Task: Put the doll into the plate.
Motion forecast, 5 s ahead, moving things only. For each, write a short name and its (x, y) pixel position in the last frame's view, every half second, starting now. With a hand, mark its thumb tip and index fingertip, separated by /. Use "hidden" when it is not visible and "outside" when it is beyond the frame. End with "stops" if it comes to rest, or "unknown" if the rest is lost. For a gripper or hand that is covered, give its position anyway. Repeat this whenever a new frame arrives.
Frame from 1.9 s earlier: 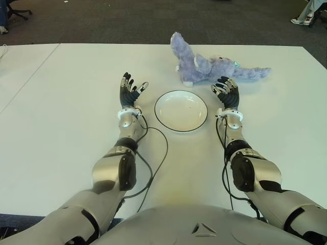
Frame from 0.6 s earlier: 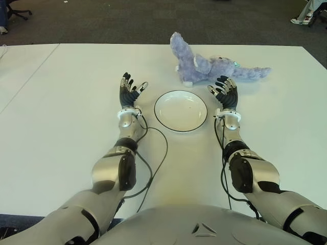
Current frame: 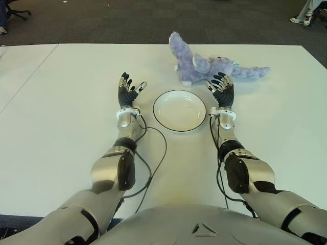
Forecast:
right robot hand: (206, 82)/(219, 73) (207, 72)/(222, 62) (208, 62)/(226, 50) (209, 50)/(228, 36) (212, 41)/(232, 21) (221, 33)/(241, 5) (216, 58)/(231, 29) (228, 72)/(237, 49) (238, 86)/(243, 66) (245, 93)/(248, 73) (250, 94)/(253, 73)

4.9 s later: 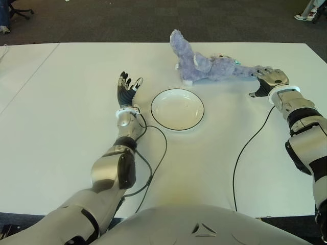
right robot hand: (249, 95)/(252, 75) (252, 90)/(256, 68) (255, 82)/(260, 59) (256, 70)/(264, 45) (252, 62)/(262, 36) (235, 64)/(243, 39) (222, 65)/(229, 41) (217, 66)/(223, 44) (215, 68)/(220, 46) (213, 69)/(217, 47) (209, 71)/(214, 52)

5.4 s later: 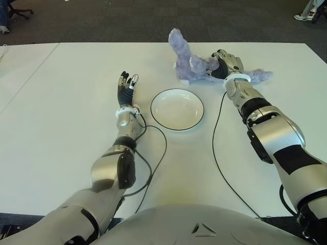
purple plush rabbit doll: (208, 66) (209, 68) (210, 69) (211, 70) (210, 68) (208, 66) (206, 65) (206, 65) (206, 65) (204, 64) (202, 63)
right robot hand: (207, 71)/(212, 55) (213, 70)/(215, 63) (212, 70)/(214, 63) (211, 70)/(213, 63) (218, 72)/(226, 62) (229, 77)/(241, 64) (237, 81)/(250, 68) (228, 84)/(237, 68) (217, 88)/(225, 66) (213, 88)/(221, 67) (210, 89)/(218, 68)

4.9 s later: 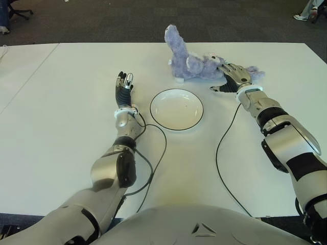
purple plush rabbit doll: (202, 63) (202, 63) (202, 62) (202, 62) (201, 61) (201, 61) (201, 61) (201, 61) (201, 62) (203, 63) (213, 63)
right robot hand: (210, 88)/(218, 68) (212, 89)/(219, 67) (214, 89)/(221, 66) (216, 85)/(223, 62) (224, 62)/(232, 38) (220, 54)/(231, 28) (211, 51)/(222, 27) (195, 56)/(201, 34) (183, 67)/(188, 47) (188, 80)/(193, 61) (200, 80)/(204, 61)

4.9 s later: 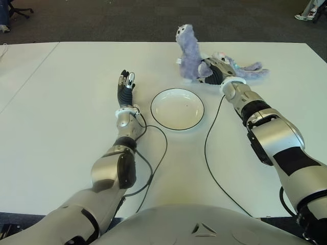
purple plush rabbit doll: (211, 63) (218, 63) (221, 64) (223, 60) (224, 57) (222, 52) (214, 49) (204, 52) (195, 62) (186, 71) (182, 86)
right robot hand: (197, 80)/(201, 61) (212, 75)/(216, 59) (227, 65)/(232, 55) (232, 56)/(237, 46) (232, 49)/(236, 37) (229, 41)/(232, 28) (223, 41)/(223, 27) (212, 46)/(209, 32) (203, 57)/(199, 43) (195, 67)/(189, 54) (188, 80)/(182, 69)

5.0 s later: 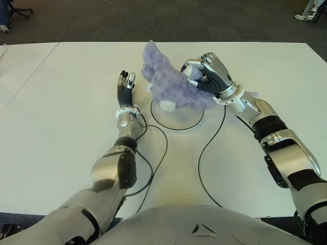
purple plush rabbit doll: (182, 86) (182, 94) (181, 94) (181, 93) (181, 91) (180, 92) (178, 92) (177, 92) (175, 91) (174, 90) (174, 89)
white plate with dark rim: (177, 109) (177, 109) (177, 106) (175, 103) (174, 100) (173, 99) (171, 99) stops
left robot hand: (133, 73)/(124, 71) (133, 73)/(124, 71) (137, 74)/(128, 72) stops
right robot hand: (188, 80)/(182, 69) (178, 91)/(172, 80) (174, 93)/(170, 83) (171, 95)/(167, 85) (168, 98)/(164, 88) (166, 103)/(162, 93) (164, 106)/(157, 92) (169, 116)/(155, 91) (175, 106)/(159, 72) (182, 83)/(166, 43) (188, 64)/(172, 19)

